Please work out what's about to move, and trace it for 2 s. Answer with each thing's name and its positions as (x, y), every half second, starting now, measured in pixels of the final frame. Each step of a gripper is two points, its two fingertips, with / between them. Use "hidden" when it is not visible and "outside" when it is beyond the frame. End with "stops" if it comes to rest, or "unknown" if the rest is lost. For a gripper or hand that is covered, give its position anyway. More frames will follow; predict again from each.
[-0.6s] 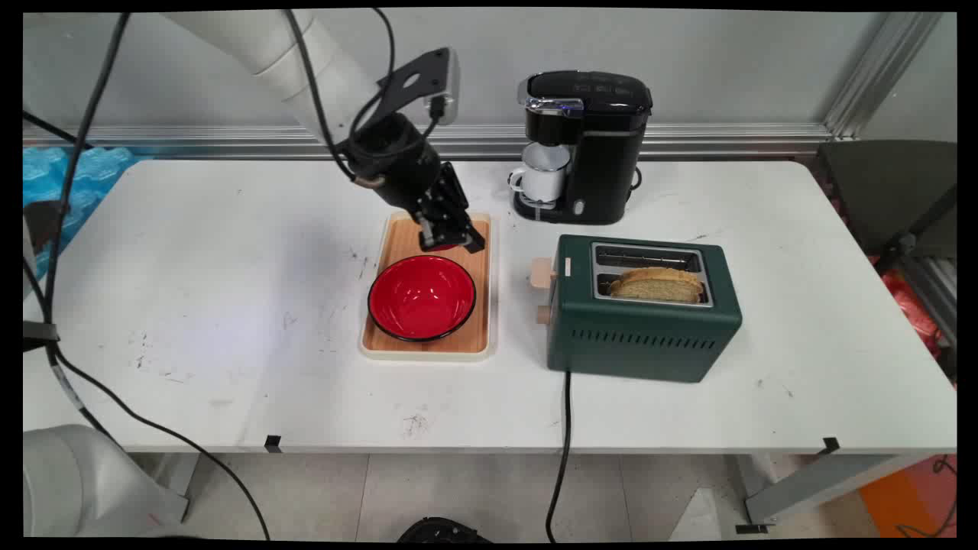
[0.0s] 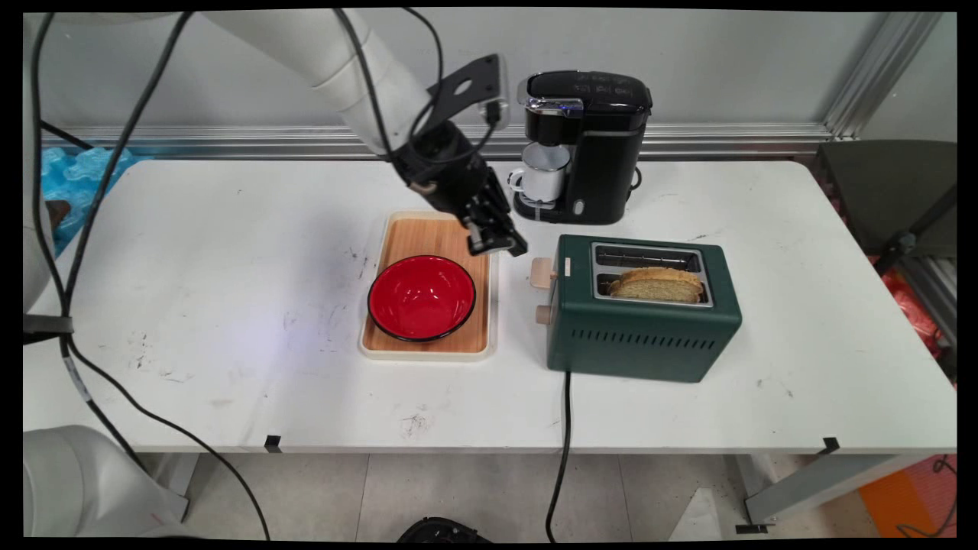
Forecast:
beige toaster lever: (541, 273) (541, 273) (541, 277) (541, 286) (539, 295)
black robot gripper: (513, 255)/(524, 249) (539, 262)/(549, 254) (542, 277)/(553, 270) (540, 288)/(551, 280) (535, 296)/(546, 289)

